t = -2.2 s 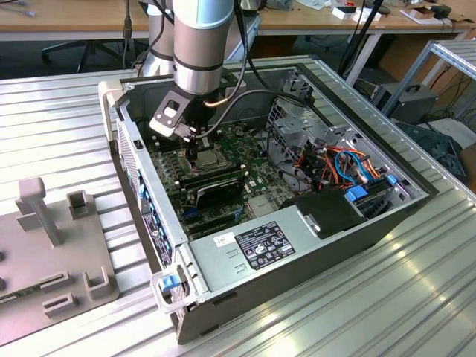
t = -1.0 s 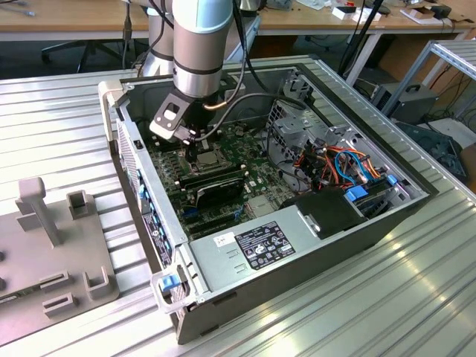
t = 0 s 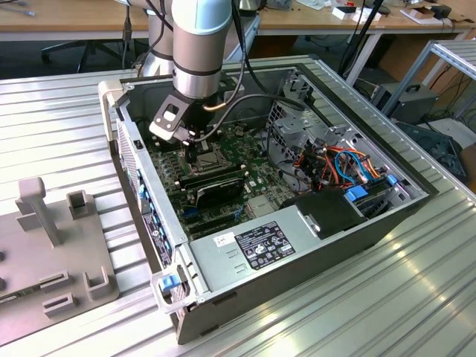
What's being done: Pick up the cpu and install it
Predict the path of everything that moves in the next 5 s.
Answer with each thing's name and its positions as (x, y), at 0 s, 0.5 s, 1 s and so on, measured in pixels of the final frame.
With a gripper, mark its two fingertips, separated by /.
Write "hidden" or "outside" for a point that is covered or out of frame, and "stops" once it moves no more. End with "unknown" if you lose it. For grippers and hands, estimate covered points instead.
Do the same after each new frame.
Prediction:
thin metal CPU socket lever: (181, 141) (181, 141) (181, 141) (181, 141) (181, 141) (183, 141) (185, 142) (190, 143) stops
gripper: (192, 161)/(191, 161) (192, 161)/(191, 161) (192, 161)/(191, 161) (192, 160)/(192, 159) (192, 157)/(192, 157) (193, 155)/(192, 154) (193, 153)/(193, 153) (193, 152)/(193, 152) (203, 150)/(203, 150) stops

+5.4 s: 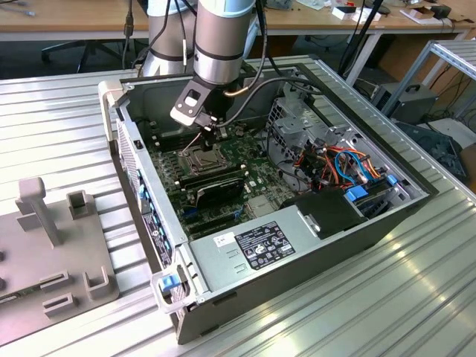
gripper: (208, 149)/(207, 149) (208, 149)/(208, 149) (208, 149)/(208, 148) (208, 147)/(208, 147) (208, 146)/(208, 146) (208, 145)/(208, 145) (208, 145)/(208, 145) (208, 144)/(208, 144) (206, 142)/(206, 142) (205, 140)/(204, 140) (201, 139)/(201, 139)

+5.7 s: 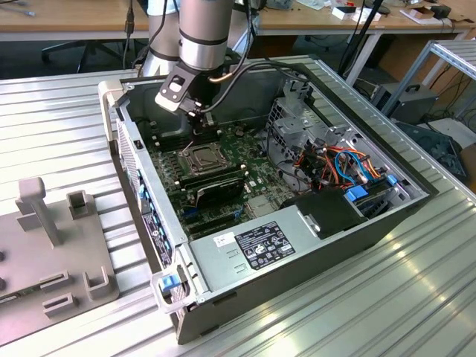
gripper: (197, 138)/(197, 138) (194, 137)/(194, 137) (193, 137)/(193, 136) (194, 137)/(193, 137) (195, 139)/(195, 139) (196, 141)/(196, 140) (197, 143)/(197, 143) (199, 146)/(199, 146) (201, 150)/(201, 149) stops

